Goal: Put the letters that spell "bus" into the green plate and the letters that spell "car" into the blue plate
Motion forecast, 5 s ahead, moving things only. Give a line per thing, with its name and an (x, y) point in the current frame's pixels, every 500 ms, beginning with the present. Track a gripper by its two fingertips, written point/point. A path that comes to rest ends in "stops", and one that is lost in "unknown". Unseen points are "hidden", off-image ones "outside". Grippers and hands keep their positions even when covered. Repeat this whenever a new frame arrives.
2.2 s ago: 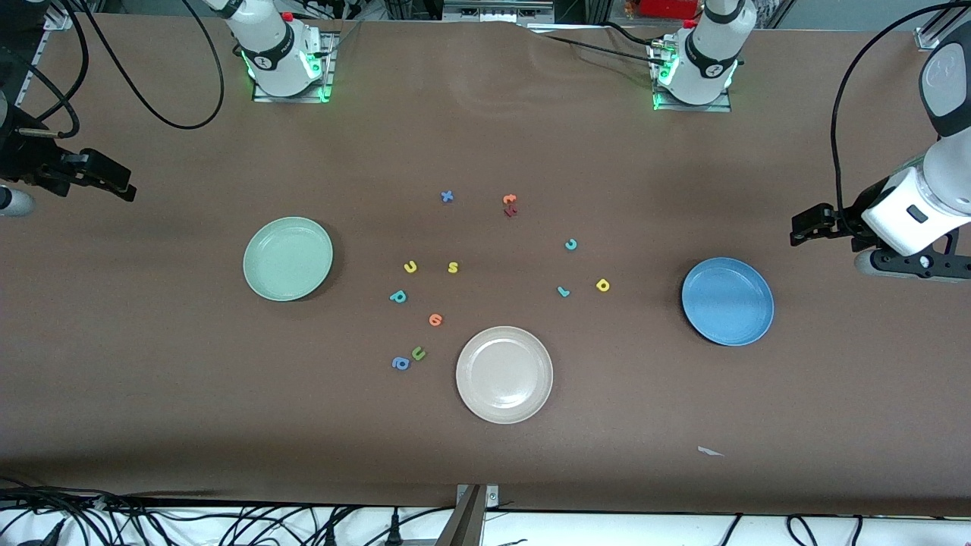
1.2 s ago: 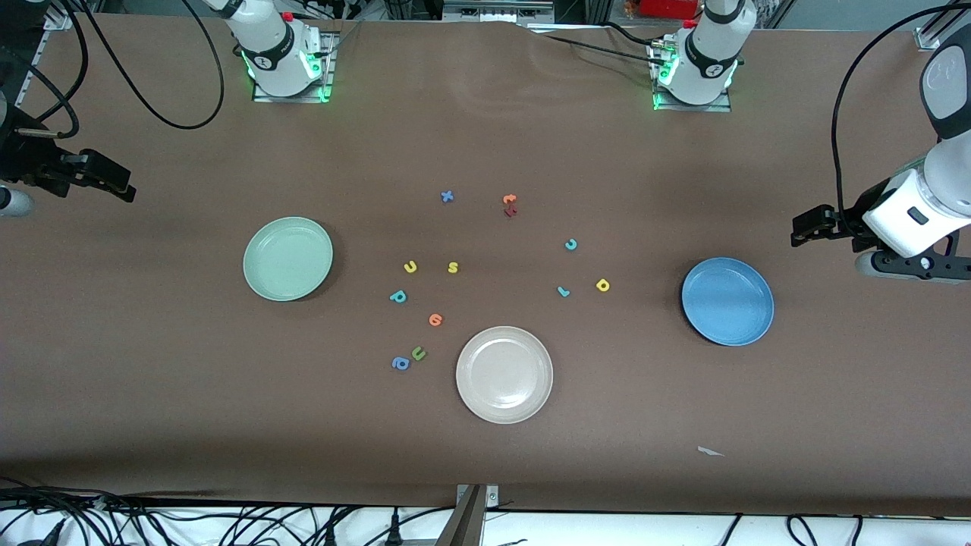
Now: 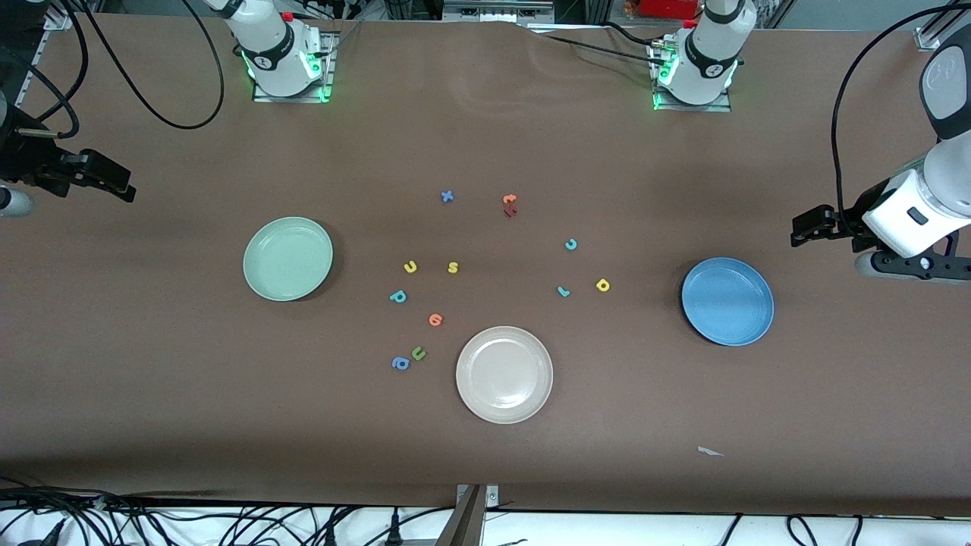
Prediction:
robot's left gripper: (794, 241)/(850, 246) (794, 241)/(850, 246) (794, 241)/(850, 246) (794, 241)/(850, 246) (794, 241)/(850, 246) (794, 241)/(849, 246) (793, 241)/(849, 246) (735, 259)/(787, 262) (632, 291)/(677, 289) (591, 284)/(631, 281) (584, 285)/(621, 283)
robot's right gripper: (71, 192)/(131, 197) (71, 192)/(131, 197) (71, 192)/(132, 197) (71, 192)/(132, 197) (72, 192)/(132, 197) (72, 192)/(132, 197) (72, 192)/(132, 197) (72, 192)/(132, 197) (114, 200)/(173, 201) (239, 252)/(291, 252) (325, 286)/(366, 300)

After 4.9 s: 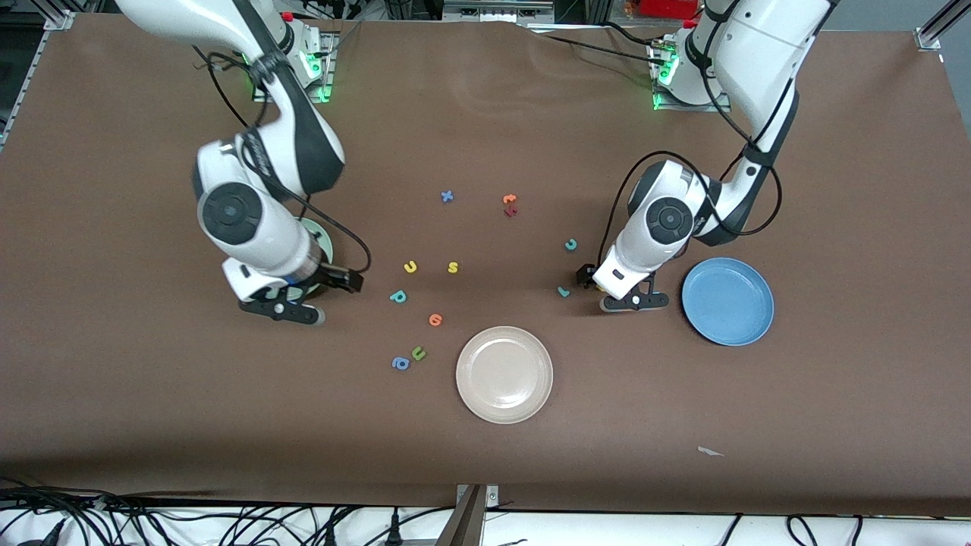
teal letter b: (398, 296) hidden hidden hidden hidden hidden hidden hidden (291, 267) stops
robot's left gripper: (586, 284)/(624, 282) (583, 286)/(615, 285) (590, 287)/(611, 287) (594, 288)/(609, 287) (594, 288)/(608, 287) (629, 297)/(643, 297) (710, 310)/(725, 312) (703, 307)/(739, 314) (618, 294)/(659, 296) (572, 288)/(612, 286) (556, 282)/(595, 280)
robot's right gripper: (303, 278)/(348, 287) (372, 292)/(396, 308) (385, 289)/(405, 307) (392, 291)/(406, 303) (390, 298)/(399, 305) (318, 286)/(329, 293) (287, 266)/(297, 272) (282, 259)/(306, 271) (360, 255)/(392, 279) (397, 260)/(415, 278) (400, 261)/(415, 275)

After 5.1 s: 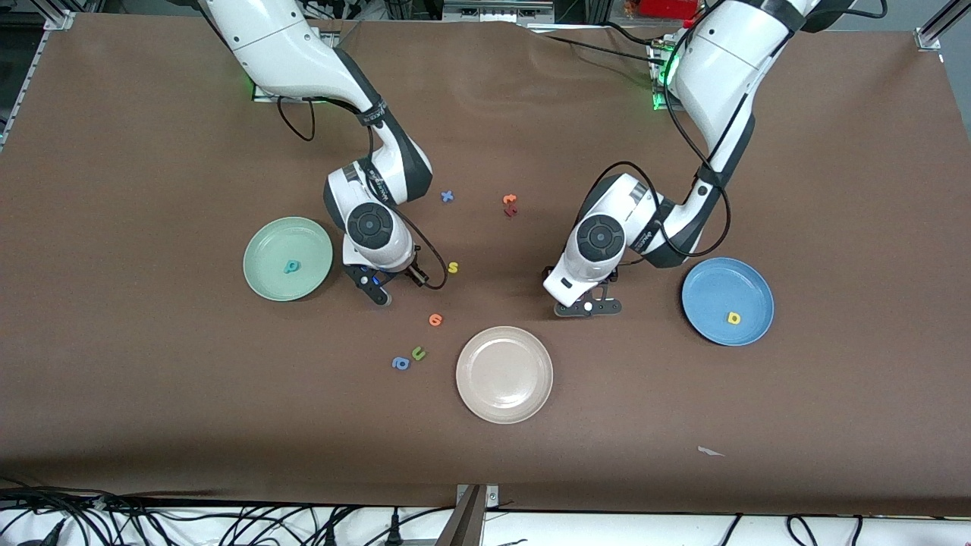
robot's left gripper: (556, 282)/(595, 280) (548, 291)/(583, 288) (553, 291)/(576, 289) (551, 289)/(570, 287) (552, 288)/(567, 287) stops
robot's right gripper: (401, 262)/(414, 274) (406, 265)/(414, 273) (371, 263)/(380, 270) (303, 256)/(314, 262) (297, 249)/(316, 260) (338, 249)/(365, 271) (422, 253)/(440, 273) (440, 258)/(454, 274) (445, 261)/(457, 274) stops

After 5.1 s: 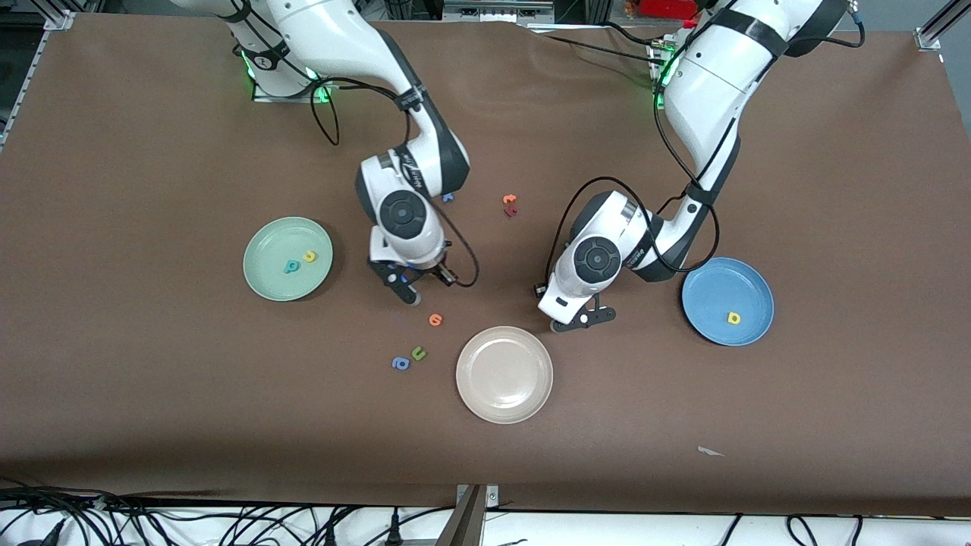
robot's left gripper: (555, 290)/(560, 289) (555, 290)/(559, 289) (561, 297)/(565, 296) (617, 309)/(622, 308) (699, 305)/(704, 305) (729, 297)/(745, 300) (704, 291)/(746, 296) (612, 271)/(653, 270) (557, 257)/(594, 252) (552, 245)/(582, 241) (555, 243)/(578, 240)
robot's right gripper: (431, 266)/(439, 273) (315, 260)/(326, 266) (262, 246)/(273, 251) (259, 243)/(278, 250) (254, 259)/(297, 271) (219, 256)/(270, 267) (157, 214)/(216, 224) (130, 224)/(186, 230) (84, 174)/(144, 180) stops

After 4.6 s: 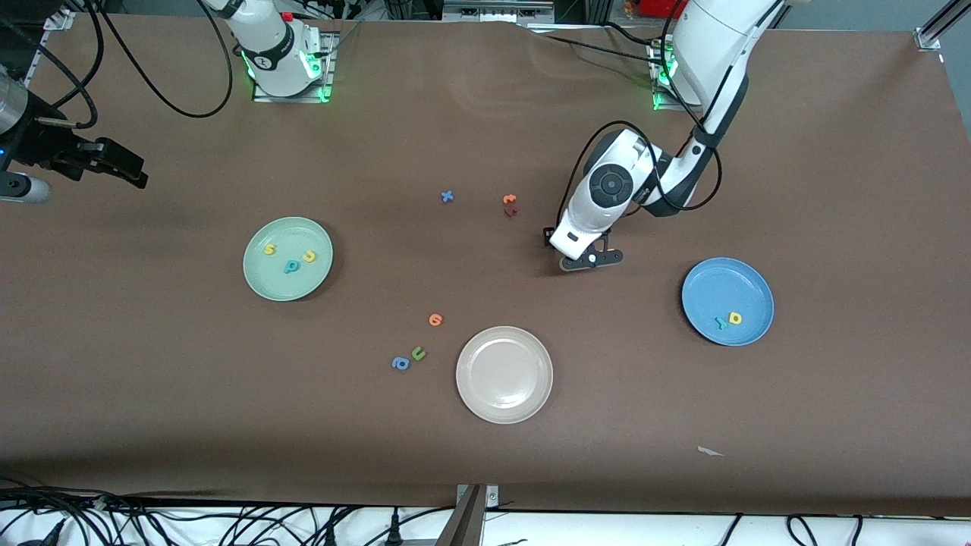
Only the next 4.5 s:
robot's left gripper: (552, 244)/(581, 240) (556, 243)/(577, 240) (559, 244)/(574, 241) (561, 244)/(573, 242) (579, 256)/(590, 254) (655, 276)/(667, 276) (711, 285)/(727, 288) (717, 293)/(761, 298) (776, 235)/(832, 239) (812, 213)/(874, 216)

